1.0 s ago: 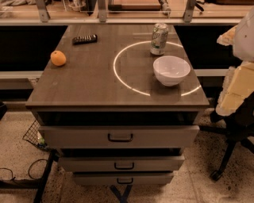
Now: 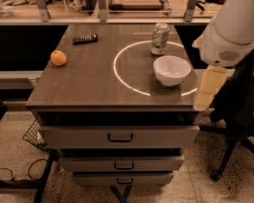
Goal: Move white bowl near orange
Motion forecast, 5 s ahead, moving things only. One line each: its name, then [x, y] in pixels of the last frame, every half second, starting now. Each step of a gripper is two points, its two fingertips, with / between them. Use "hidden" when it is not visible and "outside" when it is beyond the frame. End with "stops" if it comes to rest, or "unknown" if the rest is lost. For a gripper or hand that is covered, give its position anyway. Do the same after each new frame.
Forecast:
white bowl: [171, 71] [171, 71] [171, 71] [171, 71] [171, 71] [171, 71] [170, 71] [168, 67] [161, 56] [141, 36] [111, 32]
robot gripper with yellow fingers: [199, 108]/[193, 45] [188, 107]/[182, 50] [180, 105]/[175, 53] [173, 103]/[170, 57] [168, 99]/[168, 66] [166, 94]/[166, 74] [166, 87]/[166, 79] [165, 83]/[164, 75] [160, 71]/[160, 62] [143, 54]/[143, 45] [117, 50]/[116, 41]

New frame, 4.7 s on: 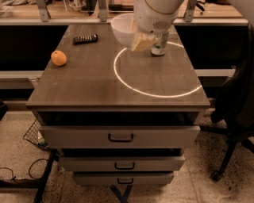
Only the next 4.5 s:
white bowl: [131, 31] [100, 33] [82, 42] [76, 49] [73, 54] [72, 58] [71, 61] stops
robot gripper with yellow fingers: [135, 50]/[135, 40] [108, 50]/[106, 41] [90, 57]/[87, 49] [84, 63]/[81, 55] [81, 68]/[78, 60] [80, 71]/[77, 64] [79, 75]/[77, 67] [78, 75]/[76, 68] [78, 78]/[73, 65] [80, 83]/[69, 56]

